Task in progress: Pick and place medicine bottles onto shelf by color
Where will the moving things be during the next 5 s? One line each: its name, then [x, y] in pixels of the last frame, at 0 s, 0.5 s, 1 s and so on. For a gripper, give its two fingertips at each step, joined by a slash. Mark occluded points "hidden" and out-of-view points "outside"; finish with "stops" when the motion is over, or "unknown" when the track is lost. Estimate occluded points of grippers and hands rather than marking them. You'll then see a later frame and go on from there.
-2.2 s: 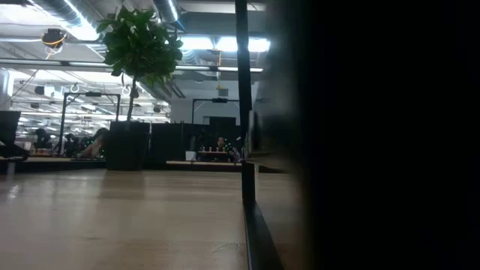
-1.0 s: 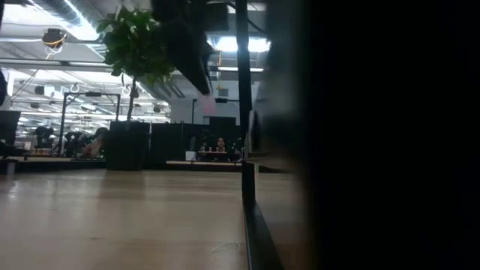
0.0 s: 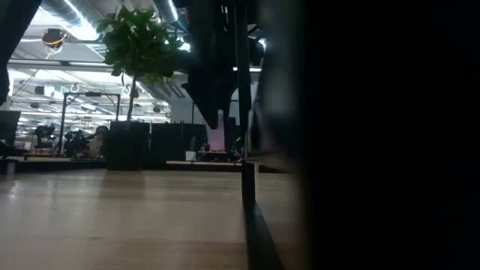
pink medicine bottle: [215, 130] [227, 145] [228, 151] [230, 157] [228, 161] stops
robot's left gripper: [223, 127]/[217, 128] [234, 141]/[229, 142] [234, 143]/[230, 144] [238, 154]/[234, 155] [235, 157]/[231, 159] [238, 157]/[230, 159] [240, 156]/[230, 160] [244, 130]/[235, 132] [232, 102]/[226, 103] [202, 64]/[201, 61] [161, 42]/[161, 36]

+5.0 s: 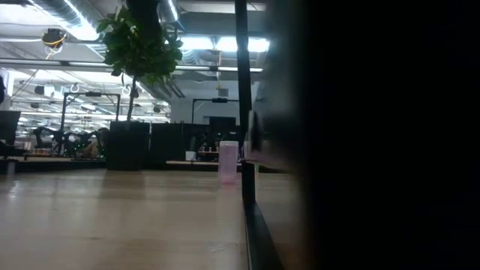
pink medicine bottle: [228, 163] [228, 163] [228, 163] [228, 163] [228, 163] [228, 163] [228, 163] [228, 163] [228, 163] [229, 162] [235, 140]
robot's left gripper: [161, 42]/[161, 36] [152, 49]/[147, 43] [147, 43]/[143, 35] stops
robot's right gripper: outside/[317, 8] outside/[305, 3] [264, 52]/[260, 60] [254, 98]/[245, 101] [245, 113]/[235, 113] [238, 111]/[231, 112] [240, 102]/[226, 106] [233, 132]/[220, 132] [232, 147]/[219, 146] [228, 147]/[221, 147] [225, 134]/[222, 136]

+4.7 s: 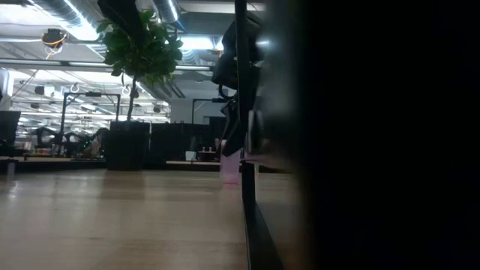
pink medicine bottle: [230, 162] [238, 126] hidden hidden hidden hidden hidden hidden hidden hidden hidden
robot's left gripper: [144, 43]/[142, 33] [144, 43]/[142, 33] [145, 42]/[143, 33] [171, 11]/outside [174, 3]/outside outside outside stops
robot's right gripper: [226, 146]/[222, 146] [234, 111]/[231, 112] [288, 59]/[284, 64] [341, 25]/[338, 37] [398, 13]/[395, 30] [411, 71]/[408, 80] [437, 64]/[429, 75] [437, 65]/[429, 76] [407, 59]/[403, 69] [424, 81]/[417, 87] [455, 90]/[440, 97]

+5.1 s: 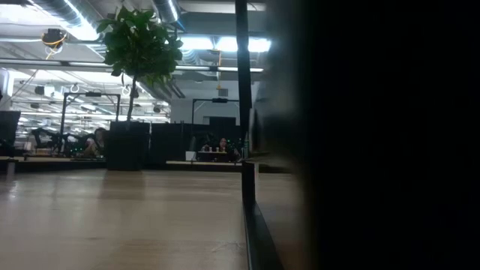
robot's left gripper: outside outside outside outside outside [198, 20]/[191, 4] [201, 35]/[199, 22] [206, 63]/[206, 55] [220, 55]/[222, 48] [226, 74]/[229, 71] [224, 77]/[226, 76]
robot's right gripper: [459, 90]/[441, 98] [453, 90]/[432, 100] [449, 87]/[429, 98] [447, 24]/[427, 53] outside/[379, 7] [354, 36]/[362, 42] [359, 72]/[367, 71] [362, 85]/[370, 82] [357, 97]/[365, 92] [338, 96]/[341, 97] [302, 83]/[301, 85]

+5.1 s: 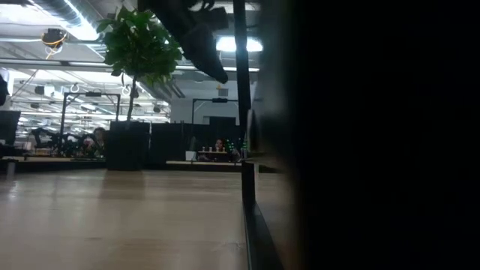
robot's left gripper: [226, 80]/[228, 78] [235, 109]/[237, 110] [230, 139]/[233, 141] [239, 145]/[244, 145] [243, 143]/[247, 144] [243, 154]/[247, 155] [247, 151]/[248, 154] [251, 149]/[250, 152] [253, 146]/[253, 149] [255, 149]/[255, 154] [257, 151]/[255, 155]
robot's right gripper: [301, 81]/[301, 84] [302, 78]/[300, 81] [302, 77]/[299, 80] [301, 76]/[299, 80] [299, 75]/[297, 79] [294, 73]/[294, 78] [294, 73]/[293, 77] [291, 72]/[290, 76] stops

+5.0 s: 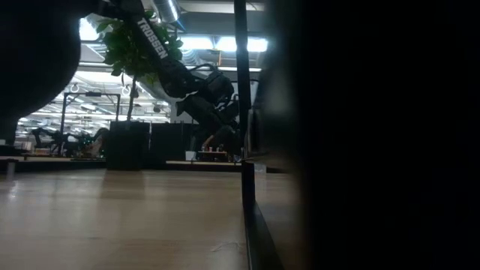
robot's left gripper: [257, 151]/[255, 155] [257, 152]/[255, 157] [249, 147]/[248, 152] [256, 139]/[257, 141] [252, 143]/[254, 146] [255, 147]/[254, 147] [259, 143]/[258, 145] [260, 143]/[258, 148] [257, 141]/[257, 143] [229, 110]/[225, 106] [200, 72]/[196, 67]

